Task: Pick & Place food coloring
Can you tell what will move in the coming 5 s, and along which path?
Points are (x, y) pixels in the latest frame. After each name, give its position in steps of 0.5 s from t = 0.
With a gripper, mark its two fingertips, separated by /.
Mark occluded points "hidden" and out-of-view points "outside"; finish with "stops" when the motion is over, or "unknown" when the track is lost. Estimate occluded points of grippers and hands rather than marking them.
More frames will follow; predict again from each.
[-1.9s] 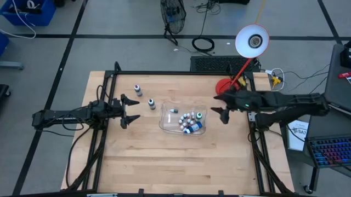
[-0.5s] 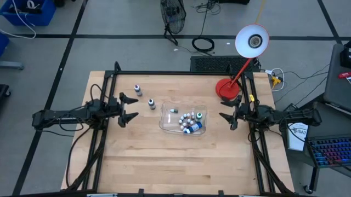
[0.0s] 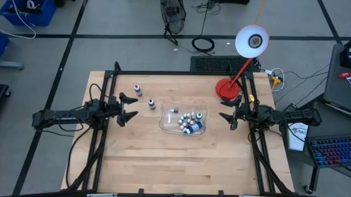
white-capped food coloring bottle: (138, 90) (138, 90) (138, 90) (138, 90) (139, 90) (144, 90) (149, 90) (156, 91) hidden hidden hidden
robot's left gripper: (139, 100)/(139, 112) (124, 82)/(133, 87) (121, 75)/(133, 82) (129, 85)/(138, 93) (130, 87)/(139, 95) (133, 89)/(136, 93) (135, 84)/(139, 88) (161, 97)/(162, 103) (168, 108)/(169, 113) (170, 109)/(171, 115) (158, 98)/(161, 111)

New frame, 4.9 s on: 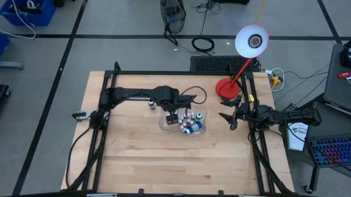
robot's left gripper: (165, 101)/(168, 114) (144, 92)/(151, 102) (143, 98)/(149, 107) (146, 102)/(150, 107) (149, 98)/(151, 102) (165, 111)/(166, 116) (170, 118)/(171, 123) (170, 118)/(170, 123) (170, 118)/(171, 125) (168, 100)/(169, 115) (148, 94)/(151, 104)

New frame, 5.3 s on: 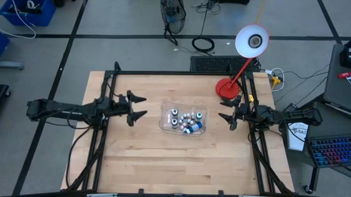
robot's left gripper: (147, 100)/(148, 111) (137, 97)/(139, 109) (135, 99)/(137, 110) stops

